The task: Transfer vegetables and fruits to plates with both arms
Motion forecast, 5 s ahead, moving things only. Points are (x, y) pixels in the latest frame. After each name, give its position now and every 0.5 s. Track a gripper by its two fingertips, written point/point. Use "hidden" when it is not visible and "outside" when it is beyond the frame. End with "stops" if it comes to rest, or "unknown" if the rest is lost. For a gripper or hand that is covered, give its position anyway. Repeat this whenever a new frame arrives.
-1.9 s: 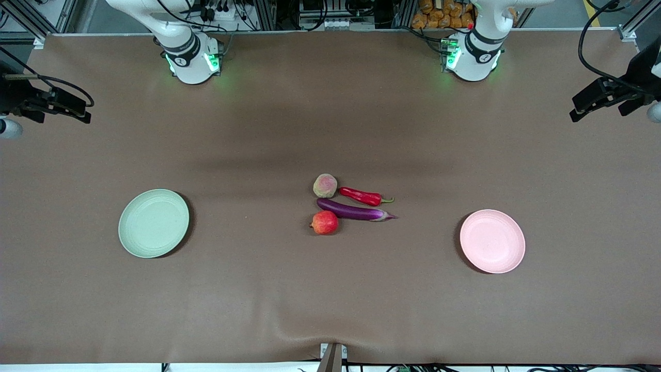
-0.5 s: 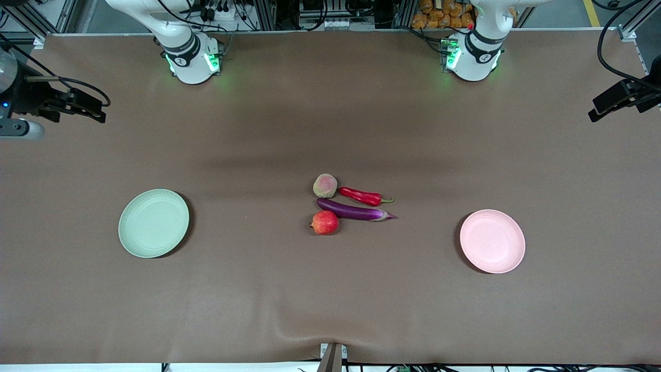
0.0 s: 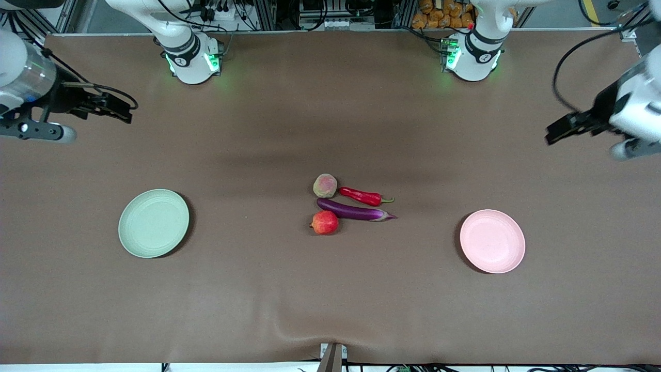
robot's left gripper: (549, 142)/(589, 132) (450, 187)/(475, 170) (383, 201)/(396, 176) (365, 209)/(372, 184) (363, 214)/(367, 189) (363, 218)/(365, 194) (363, 218)/(366, 194) (364, 220)/(367, 196) (364, 221)/(367, 197) (364, 220)/(367, 198) (366, 220)/(368, 203)
robot's right gripper: (89, 116)/(129, 119) (132, 118)/(170, 126) (201, 129)/(233, 142) (252, 150)/(277, 168) (279, 173)/(297, 195) (290, 189)/(303, 213) (302, 182)/(318, 204) (297, 177)/(318, 190) (297, 176)/(321, 186) (251, 184)/(276, 192) (219, 191)/(244, 195)

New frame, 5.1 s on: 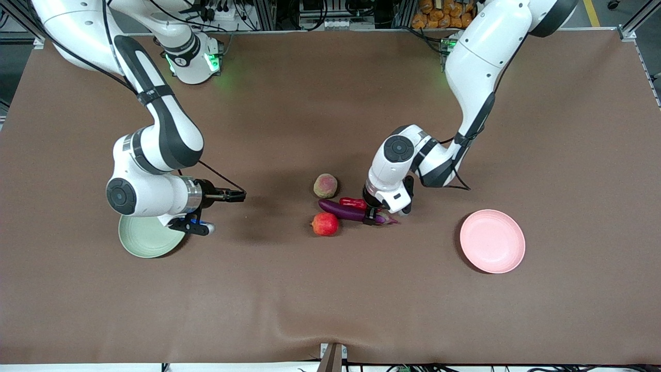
pink-green peach: (325, 186) (325, 186) (325, 186) (325, 186) (312, 188) (268, 197) (223, 205) (183, 210) (148, 213) hidden hidden
purple eggplant: (355, 213) (375, 216) (400, 217) (436, 222) (473, 227) (478, 231) (482, 235) stops
red chili pepper: (364, 205) (382, 208) (406, 209) (443, 215) (483, 223) (489, 227) (494, 232) (498, 235) stops
robot's left gripper: (367, 222)/(369, 204) (389, 225)/(392, 205) (410, 228)/(416, 209) (444, 236)/(455, 218) (489, 241)/(503, 226) (496, 243)/(510, 229) (494, 248)/(508, 233) (504, 257)/(521, 238) (526, 252)/(549, 234) (557, 221)/(590, 206) (574, 187)/(616, 177)
robot's right gripper: (218, 191)/(244, 195) (223, 189)/(248, 193) (262, 183)/(287, 190) (300, 183)/(325, 189) (314, 180)/(338, 185) (315, 188)/(334, 192) (245, 196)/(265, 203) (147, 203)/(167, 204) (121, 210)/(140, 205) (131, 210)/(155, 207) (195, 204)/(220, 212)

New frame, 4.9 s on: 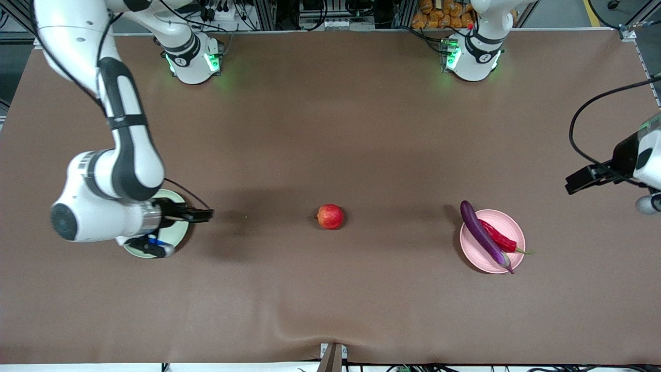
red pomegranate: (329, 217) (329, 217) (329, 217) (330, 217) (330, 217) (310, 218) (231, 221) (170, 226) (162, 230) (160, 234) (160, 237)
robot's left gripper: (570, 190)/(612, 180) (584, 151)/(631, 144) (589, 127)/(635, 120) (584, 123)/(630, 116) (594, 114)/(640, 106) (589, 116)/(635, 108) (588, 120)/(633, 112) (594, 120)/(639, 112) stops
robot's right gripper: (186, 206)/(210, 213) (260, 198)/(282, 215) (324, 195)/(338, 218) (328, 198)/(340, 222) (325, 207)/(336, 228) (309, 211)/(321, 231) (221, 215)/(242, 228) (159, 228)/(183, 224) (136, 239)/(158, 227) (143, 228)/(168, 217) (143, 203)/(170, 197)

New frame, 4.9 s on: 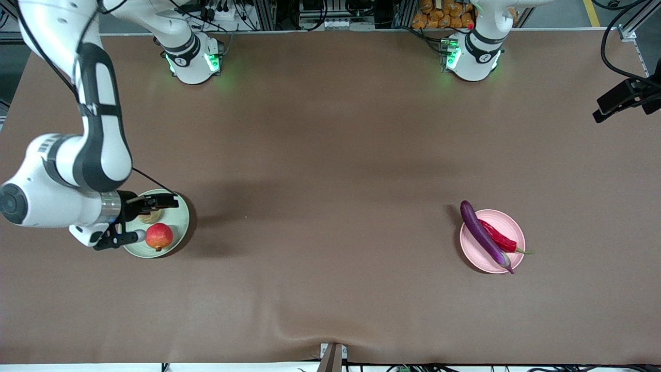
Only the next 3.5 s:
robot's left gripper: (597, 119)/(643, 110) (599, 119)/(645, 110) (596, 119)/(641, 110) (596, 118)/(642, 110) (597, 117)/(643, 108) (595, 115)/(641, 107) (589, 115)/(635, 107) (577, 114)/(622, 106)
robot's right gripper: (150, 211)/(176, 204) (95, 170)/(130, 165) (52, 123)/(94, 121) (33, 113)/(75, 113) (31, 113)/(75, 113) stops

